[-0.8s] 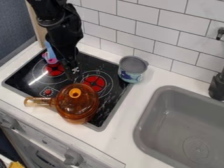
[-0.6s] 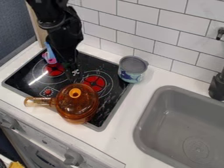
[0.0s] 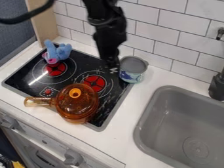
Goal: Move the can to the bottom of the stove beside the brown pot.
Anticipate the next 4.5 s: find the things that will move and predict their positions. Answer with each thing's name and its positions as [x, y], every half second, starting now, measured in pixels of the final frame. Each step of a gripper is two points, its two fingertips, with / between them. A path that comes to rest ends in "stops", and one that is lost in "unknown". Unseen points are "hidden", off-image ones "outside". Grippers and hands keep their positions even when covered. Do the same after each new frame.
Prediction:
blue patterned can with gray lid: [133, 69] [133, 69] [133, 69] [132, 69] [122, 68] [104, 72] [87, 75] [75, 76] [65, 76] [58, 76]
black robot gripper: [114, 79]/[113, 74] [141, 82]/[141, 77] [153, 89]/[153, 85] [153, 88]/[153, 83] [141, 80]/[141, 75] [121, 77]/[121, 73] [104, 81]/[104, 77] [94, 76]/[93, 72] [87, 65]/[86, 61] [82, 56]/[81, 52]

